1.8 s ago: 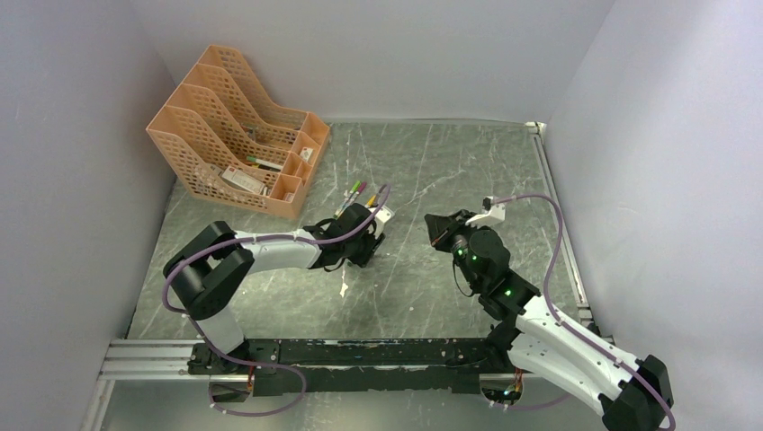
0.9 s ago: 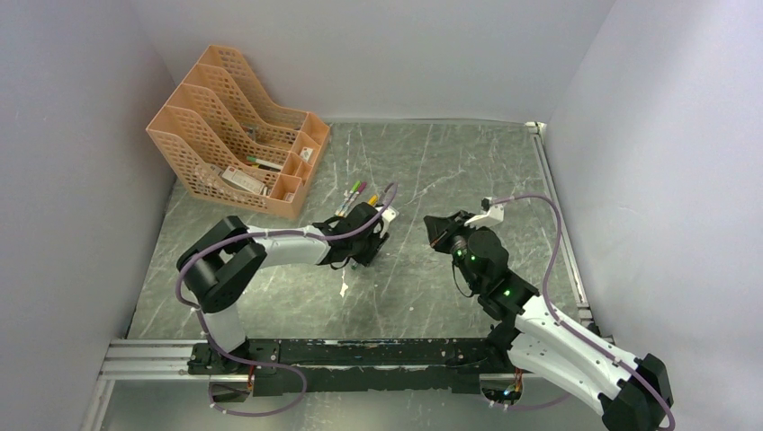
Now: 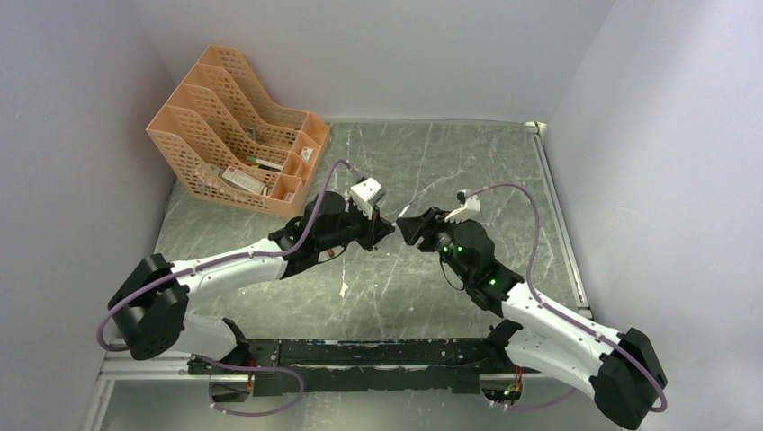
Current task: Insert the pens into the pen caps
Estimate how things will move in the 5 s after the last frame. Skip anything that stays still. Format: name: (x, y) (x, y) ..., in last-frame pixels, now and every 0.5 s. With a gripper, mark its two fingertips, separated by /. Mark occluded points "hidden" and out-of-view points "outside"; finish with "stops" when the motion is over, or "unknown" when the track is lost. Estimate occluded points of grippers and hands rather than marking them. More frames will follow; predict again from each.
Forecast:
white pen: (392, 224) (393, 226) (392, 228) (348, 209) (291, 190) (290, 196) (292, 201) (297, 204) (302, 207) stops
red-brown pen cap: (329, 249) (329, 249) (329, 249) (329, 249) (329, 249) hidden hidden hidden (379, 267) hidden hidden
robot's left gripper: (393, 227)/(393, 227) (397, 230)/(397, 230) (398, 234)/(403, 240) (375, 215)/(376, 216) (299, 188)/(300, 188) (297, 200)/(297, 200) (298, 202)/(299, 202) (305, 208)/(306, 208) (310, 211)/(311, 211) stops
robot's right gripper: (399, 218)/(413, 220) (400, 214)/(405, 215) (394, 215)/(395, 215) (395, 213)/(406, 212) (339, 245)/(341, 244) (317, 247)/(328, 242) (329, 249)/(331, 248) (374, 250)/(376, 250) (381, 255)/(391, 254) (376, 257)/(378, 257) (372, 268)/(373, 268)

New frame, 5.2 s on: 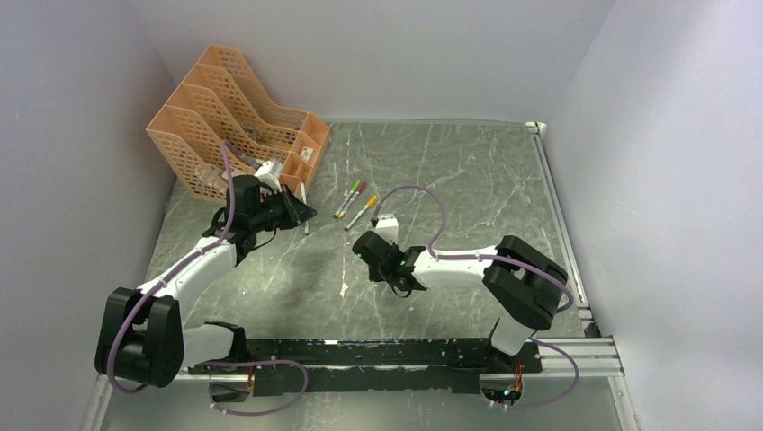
white pen: (304, 208) (305, 210) (305, 211) (305, 211) (305, 211) (309, 211) (366, 228) (375, 231) (382, 233) stops
red-brown pen cap: hidden (377, 260) (376, 260) (376, 260) hidden hidden (386, 215) (388, 204) (390, 192) stops
robot's left gripper: (312, 212)/(313, 211) (313, 213)/(314, 213) (313, 214)/(314, 213) (313, 214)/(314, 214) (314, 214)/(314, 214) (317, 215)/(318, 215) (378, 233)/(379, 233) (395, 236)/(395, 237) stops
robot's right gripper: (375, 267)/(376, 267) (386, 260)/(387, 260) (378, 247)/(381, 246) (369, 248)/(383, 247) (369, 253)/(378, 253) (370, 252)/(372, 252) (386, 210)/(387, 210) (390, 187)/(391, 187) stops

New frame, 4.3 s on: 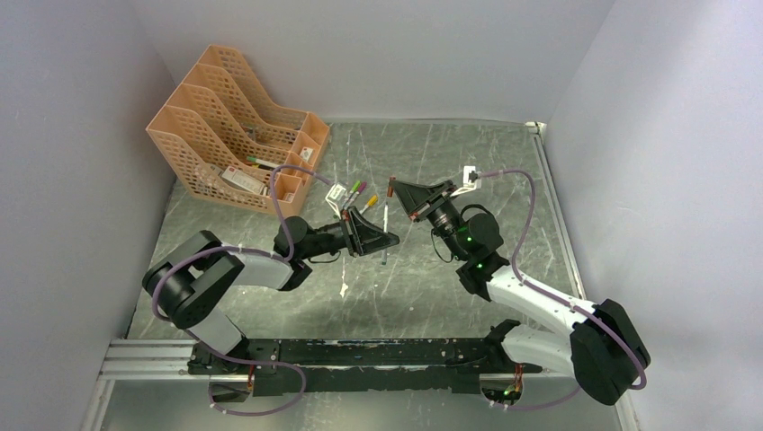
white pen: (385, 233) (387, 231) (388, 229) (390, 227) (385, 222) (380, 221) (380, 221) (386, 219) (393, 218) (398, 215) (387, 210)
red-brown pen cap: (391, 187) (392, 191) (393, 194) (395, 198) (393, 197) (390, 201) (390, 204) (395, 202) (404, 202) (409, 201) (398, 194)
robot's left gripper: (399, 239)/(399, 240) (399, 238)/(399, 238) (400, 238)/(400, 238) (404, 232)/(404, 232) (398, 225)/(399, 226) (389, 224)/(390, 225) (388, 226)/(389, 227) (390, 224)/(391, 225) (401, 218)/(401, 219) (404, 218)/(404, 219) (400, 212)/(401, 213)
robot's right gripper: (393, 180)/(394, 180) (392, 182)/(393, 182) (393, 188)/(394, 188) (395, 192)/(396, 192) (392, 203)/(401, 199) (393, 201)/(404, 198) (386, 194)/(398, 192) (391, 196)/(393, 195) (404, 193)/(406, 192) (407, 195)/(409, 194) (401, 210)/(409, 210)

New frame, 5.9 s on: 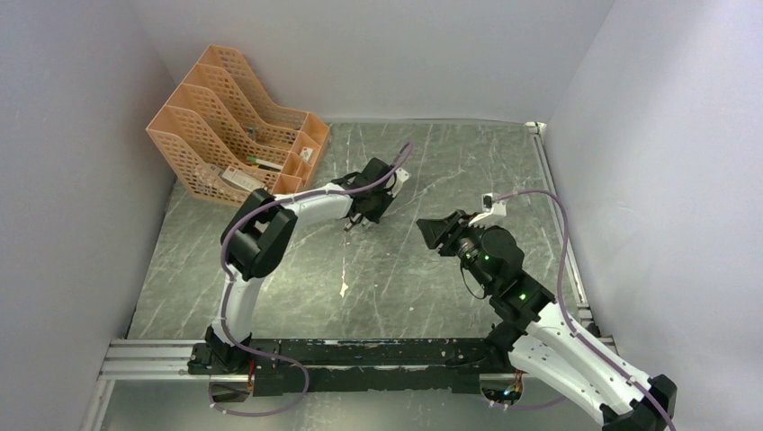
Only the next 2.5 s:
robot's left gripper: (377, 213)/(378, 214) (370, 211)/(377, 217) (377, 200)/(383, 206) (392, 223)/(393, 225) (383, 213)/(384, 214) (366, 203)/(369, 205)

